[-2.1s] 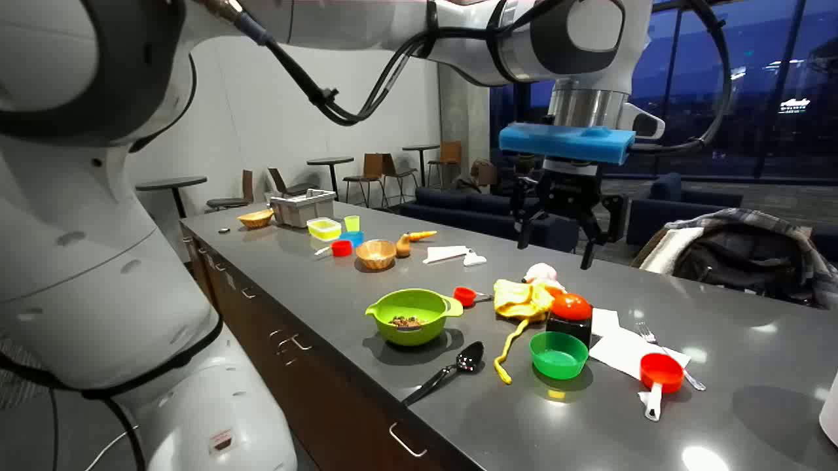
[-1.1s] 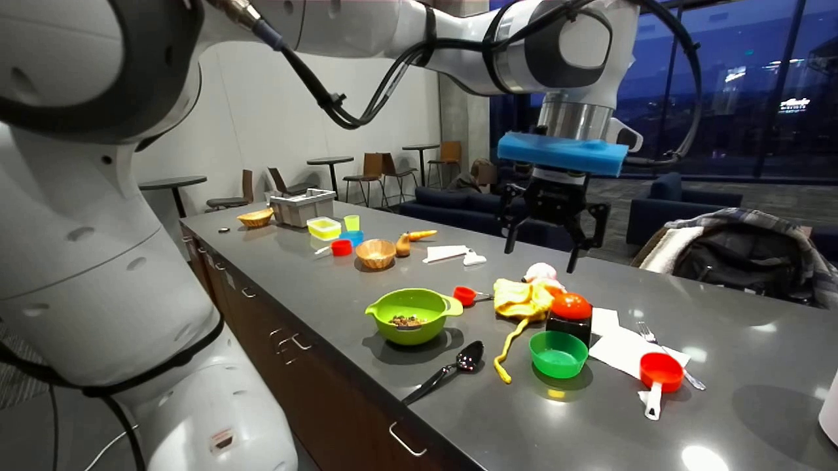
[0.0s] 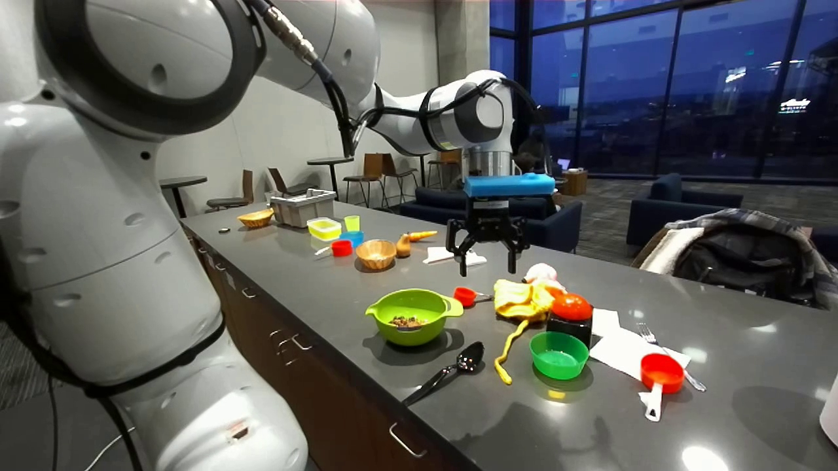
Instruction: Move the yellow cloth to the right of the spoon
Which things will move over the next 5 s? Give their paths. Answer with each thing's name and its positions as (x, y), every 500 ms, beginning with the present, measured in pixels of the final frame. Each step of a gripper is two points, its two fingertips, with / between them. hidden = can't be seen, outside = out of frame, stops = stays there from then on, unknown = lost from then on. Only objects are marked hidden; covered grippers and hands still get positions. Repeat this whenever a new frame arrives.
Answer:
gripper: (511, 273)/(467, 276) (510, 261)/(470, 265) (510, 262)/(470, 266) (502, 299)/(466, 299) (500, 325)/(465, 321) (503, 335)/(469, 331) (515, 338)/(480, 340) (519, 352)/(484, 354) (523, 358)/(487, 361) (527, 368)/(489, 368) (526, 371)/(488, 371)

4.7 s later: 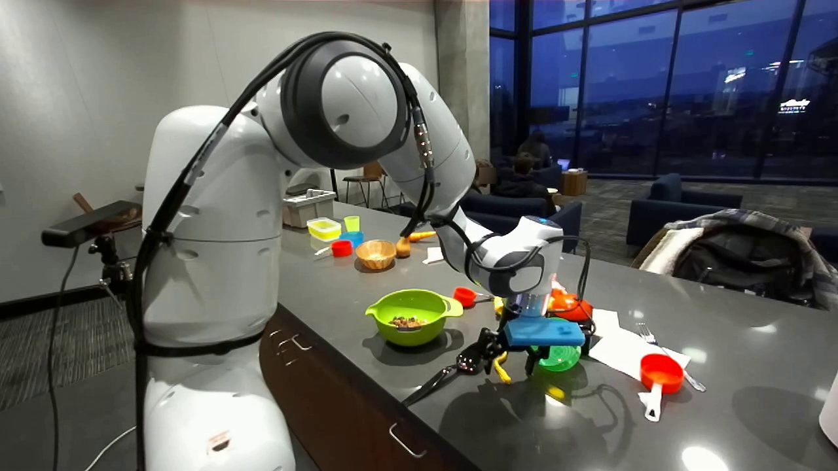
gripper: (527, 372)/(489, 372) (524, 371)/(487, 371) (522, 372)/(485, 372) (523, 373)/(485, 374) (523, 373)/(484, 374) (523, 373)/(485, 374) (522, 373)/(491, 374) (517, 372)/(495, 373) (514, 372)/(498, 373) (505, 373)/(504, 373) (507, 365)/(505, 365)

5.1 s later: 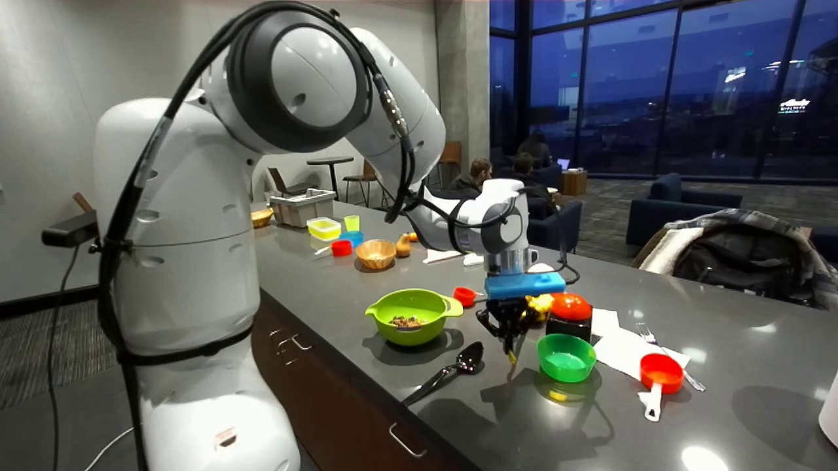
yellow knitted cloth: (521, 302) (517, 305) (516, 326) (517, 341) (516, 335) (513, 327) (514, 327) (511, 325) (488, 329) (513, 329) (541, 360)
gripper: (510, 353)/(508, 353) (513, 286)/(512, 286) (507, 214)/(506, 214) (511, 190)/(510, 190) (510, 177)/(509, 177) (507, 157)/(506, 157) (501, 135)/(500, 135) (494, 103)/(492, 103) (491, 73)/(490, 74) (509, 73)/(507, 73) (549, 46)/(547, 47)

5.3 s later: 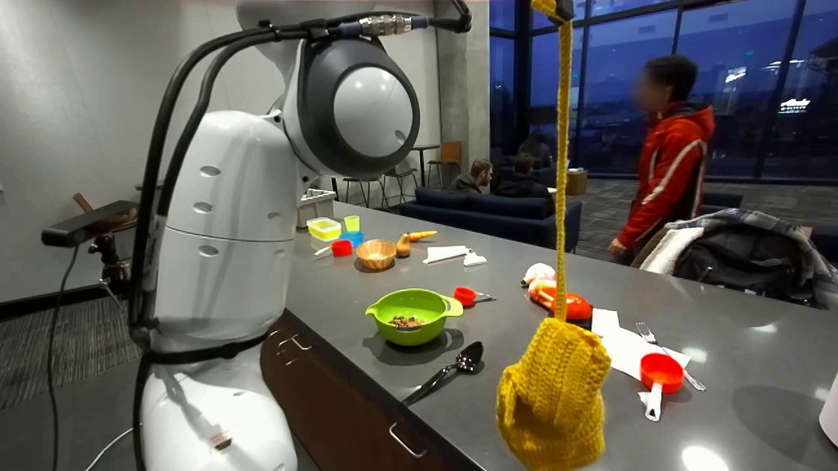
yellow knitted cloth: (554, 392) (539, 389) (523, 386) (511, 380) (506, 371) (501, 362) (496, 357) (491, 353) (491, 356) (495, 366) (487, 361)
gripper: (563, 18)/(561, 19) (562, 37)/(560, 38) (556, 111)/(554, 112) (542, 151)/(540, 151) (509, 140)/(507, 140) (481, 112)/(479, 112) (471, 94)/(470, 95) (476, 77)/(475, 78) (512, 83)/(510, 83) (516, 103)/(514, 104) (482, 109)/(481, 109)

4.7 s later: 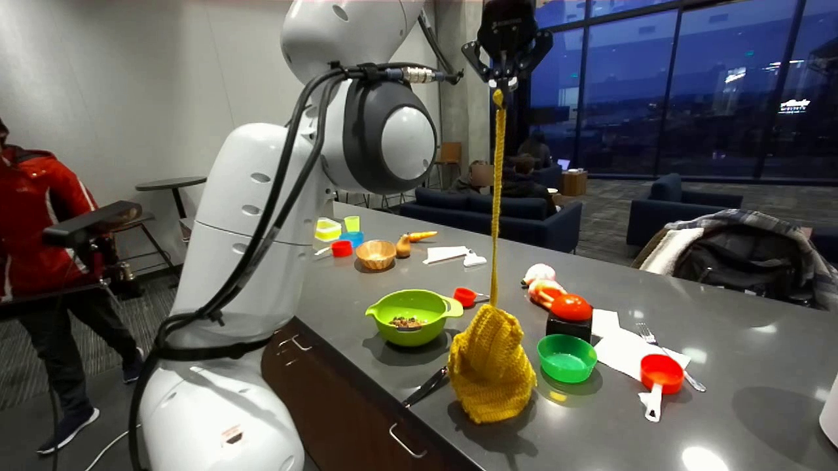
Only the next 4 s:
yellow knitted cloth: (491, 364) (484, 358) (470, 343) (509, 357) (551, 399) (592, 443) (608, 468) stops
gripper: (501, 107)/(499, 108) (470, 110)/(468, 110) (470, 100)/(469, 100) (539, 73)/(537, 73) (707, 109)/(703, 109) (754, 152)/(750, 151) (732, 174)/(725, 172) (782, 229)/(725, 212) (799, 255)/(720, 224)

